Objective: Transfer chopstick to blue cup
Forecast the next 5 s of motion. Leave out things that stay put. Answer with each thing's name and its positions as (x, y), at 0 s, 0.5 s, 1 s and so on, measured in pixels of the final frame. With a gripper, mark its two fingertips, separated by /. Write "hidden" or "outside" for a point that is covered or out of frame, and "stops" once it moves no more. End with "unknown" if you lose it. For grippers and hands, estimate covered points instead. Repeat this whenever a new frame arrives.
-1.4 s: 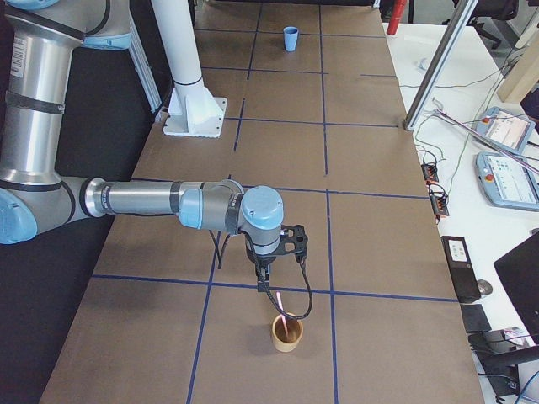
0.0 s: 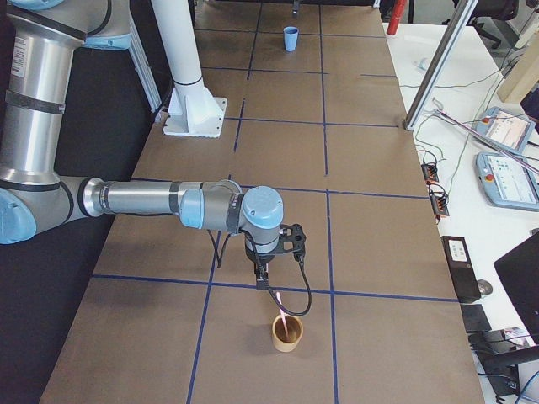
blue cup: (291, 39) (291, 39) (291, 39) (291, 40) (290, 60) (288, 82) (287, 105) (286, 109) stops
robot's left gripper: (291, 9)/(290, 15) (287, 21)/(285, 27) (286, 28)/(285, 32) (292, 32)/(292, 33) (294, 49)/(294, 49) (286, 90)/(287, 91) (281, 100)/(282, 101) (280, 99)/(282, 102) (280, 91)/(285, 100) stops
robot's right gripper: (259, 254)/(261, 284) (260, 250)/(261, 279) (260, 246)/(262, 276) (260, 245)/(261, 275) (263, 241)/(265, 270) (266, 234)/(270, 262) (266, 234)/(270, 262) (267, 235)/(270, 263) (275, 254)/(272, 282) (290, 278)/(277, 305) (294, 282)/(278, 307)

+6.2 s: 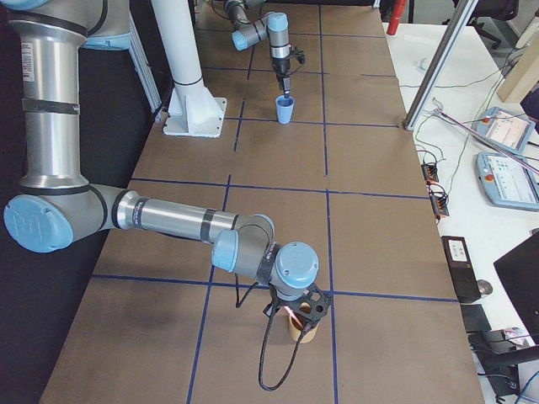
pink chopstick: (296, 321) (300, 307) (303, 294) (307, 248) (313, 165) (306, 126) (299, 114) (294, 109) (290, 104) stops
robot's left gripper: (280, 89)/(285, 97) (278, 85)/(283, 93) (278, 84)/(283, 91) (277, 77)/(282, 83) (283, 63)/(287, 67) (292, 55)/(297, 58) (300, 48)/(306, 51) (302, 43)/(308, 46) (302, 42)/(307, 45) (306, 30)/(309, 35) (314, 4)/(312, 12)
robot's right gripper: (281, 300)/(278, 303) (284, 295)/(283, 298) (288, 277)/(286, 280) (296, 214)/(294, 216) (303, 145)/(301, 148) (287, 87)/(285, 89) (283, 66)/(281, 68) (284, 66)/(283, 68) (283, 78)/(282, 80) (293, 80)/(287, 92) (308, 111)/(302, 129)

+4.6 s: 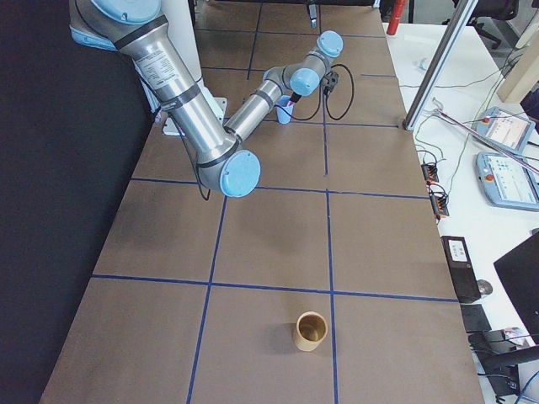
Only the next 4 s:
robot's left gripper: (309, 23)/(311, 28) outside/(313, 6) outside outside outside outside stops
robot's right gripper: (297, 84)/(291, 99) (311, 125)/(307, 144) (317, 186)/(322, 209) (308, 240)/(316, 270) (294, 257)/(299, 290) (289, 257)/(293, 290) (286, 259)/(290, 291) (285, 255)/(290, 285) (286, 252)/(291, 282)

